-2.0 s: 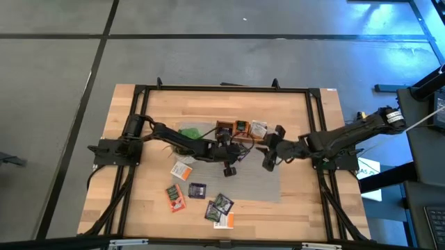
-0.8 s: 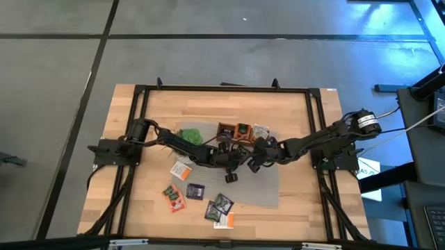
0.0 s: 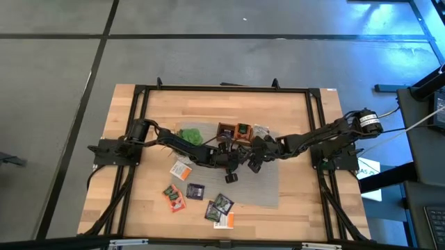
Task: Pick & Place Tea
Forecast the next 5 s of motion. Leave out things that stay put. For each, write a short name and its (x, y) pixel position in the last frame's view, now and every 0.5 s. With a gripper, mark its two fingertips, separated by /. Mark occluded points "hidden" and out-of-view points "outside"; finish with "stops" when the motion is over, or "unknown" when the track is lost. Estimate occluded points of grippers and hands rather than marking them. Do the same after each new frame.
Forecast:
purple tea packet: (242, 155) (242, 155) (242, 156) (241, 154) (236, 145) (228, 134) (225, 131) stops
robot's left gripper: (235, 164)/(236, 166) (236, 164)/(236, 166) (236, 164)/(236, 166) (235, 164)/(236, 166) (232, 165)/(232, 167) (218, 168)/(219, 170) stops
robot's right gripper: (248, 158)/(251, 152) (243, 154)/(248, 149) (245, 154)/(247, 151) (246, 152)/(246, 152) (241, 145)/(241, 145) (230, 133)/(230, 133) (232, 128)/(232, 128) (231, 128)/(231, 128) (230, 132)/(230, 132) stops

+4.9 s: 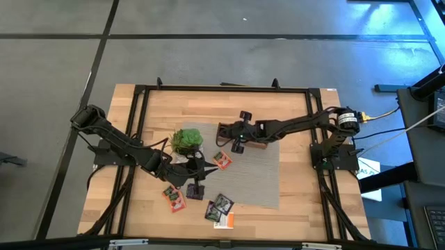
purple tea packet: (225, 131) (227, 132) (229, 131) (225, 144) (222, 157) (225, 141) (228, 128) stops
robot's left gripper: (218, 166)/(218, 168) (217, 166)/(218, 168) (217, 166)/(217, 168) (217, 166)/(217, 168) (217, 166)/(217, 168) (217, 166)/(217, 168) (217, 166)/(217, 168) (217, 166)/(217, 168) (217, 168)/(217, 170) (229, 162)/(229, 164) (226, 157)/(226, 158)
robot's right gripper: (231, 130)/(231, 130) (231, 133)/(231, 133) (231, 132)/(232, 129) (228, 134)/(229, 128) (227, 151)/(227, 145) (229, 139)/(230, 133) (232, 126)/(234, 121) (231, 128)/(232, 123) (233, 144)/(235, 138) (235, 164)/(236, 158) (235, 167)/(236, 161)

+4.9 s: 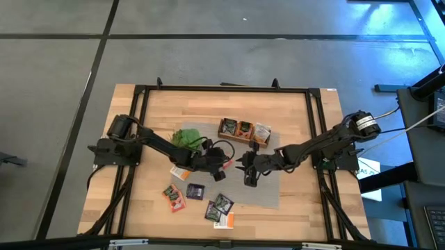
red tea packet: (222, 160) (221, 161) (220, 161) (220, 161) (220, 162) (224, 164) (227, 166) (231, 168) (233, 170) stops
robot's left gripper: (226, 156)/(227, 158) (222, 158)/(223, 160) (223, 160)/(224, 161) (223, 160)/(224, 162) (224, 160)/(224, 162) (224, 161)/(224, 162) (229, 159)/(230, 161) (229, 161)/(230, 163) (229, 156)/(232, 160) (231, 165)/(233, 169) (233, 168)/(234, 170)
robot's right gripper: (235, 167)/(236, 161) (234, 169)/(234, 164) (233, 171)/(233, 165) (225, 169)/(224, 164) (225, 168)/(224, 164) (225, 167)/(225, 166) (227, 168)/(227, 168) (229, 173)/(229, 173) (235, 177)/(235, 177) (238, 177)/(238, 177) (239, 177)/(239, 176)

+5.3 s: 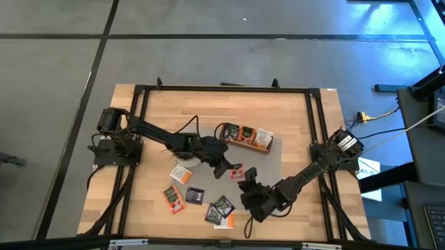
red tea packet: (236, 172) (238, 174) (239, 178) (242, 177) (244, 177) (246, 177) (249, 173) (253, 157) (251, 141) (249, 137) (248, 137)
robot's left gripper: (233, 168)/(234, 168) (235, 174)/(235, 174) (236, 175)/(236, 175) (239, 175)/(239, 175) (240, 174)/(240, 174) (240, 175)/(240, 175) (237, 173)/(237, 178) (227, 170)/(228, 179) stops
robot's right gripper: (239, 186)/(238, 183) (256, 181)/(255, 174) (252, 182)/(251, 174) (246, 178)/(246, 171) (246, 179)/(246, 172) (247, 176)/(247, 176) (251, 169)/(251, 169) (256, 152)/(256, 152) (253, 135)/(253, 134) (250, 135)/(250, 135) (248, 138)/(248, 138)

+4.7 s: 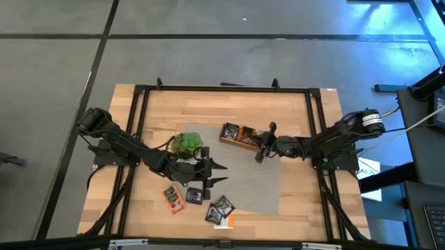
purple tea packet: (224, 206) (224, 206) (224, 206) (224, 206) (224, 206) (223, 206) (223, 206) (223, 207) (224, 207) (228, 204) (233, 200)
robot's left gripper: (228, 169)/(228, 177) (228, 169)/(228, 177) (228, 169)/(228, 177) (223, 192)/(221, 200) (221, 197)/(222, 203) (220, 198)/(223, 203) (216, 199)/(220, 202) (220, 204)/(223, 207) (220, 204)/(221, 205) (223, 203)/(223, 203) (234, 197)/(234, 197)
robot's right gripper: (248, 136)/(248, 136) (248, 139)/(249, 138) (248, 138)/(249, 134) (245, 170)/(244, 164) (240, 204)/(238, 197) (233, 216)/(230, 209) (233, 216)/(230, 210) (235, 216)/(232, 210) (235, 216)/(232, 210) (240, 213)/(237, 206) (236, 193)/(235, 186)

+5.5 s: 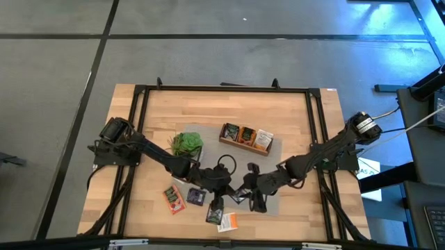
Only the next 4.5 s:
purple tea packet: (238, 196) (240, 198) (240, 198) (240, 194) (238, 171) (235, 140) (233, 136) stops
robot's left gripper: (235, 194)/(235, 194) (234, 197)/(234, 197) (236, 196)/(236, 196) (235, 196)/(235, 197) (234, 192)/(234, 193) (234, 192)/(234, 192) (234, 192)/(233, 193) (234, 192)/(233, 193) (234, 192)/(233, 193) (226, 205)/(225, 205)
robot's right gripper: (240, 198)/(239, 191) (237, 196)/(236, 190) (239, 197)/(239, 192) (239, 194)/(239, 194) (242, 162)/(242, 162) (235, 138)/(235, 138) (231, 135)/(231, 135) (233, 136)/(233, 136) (233, 138)/(234, 137) (229, 147)/(232, 140)

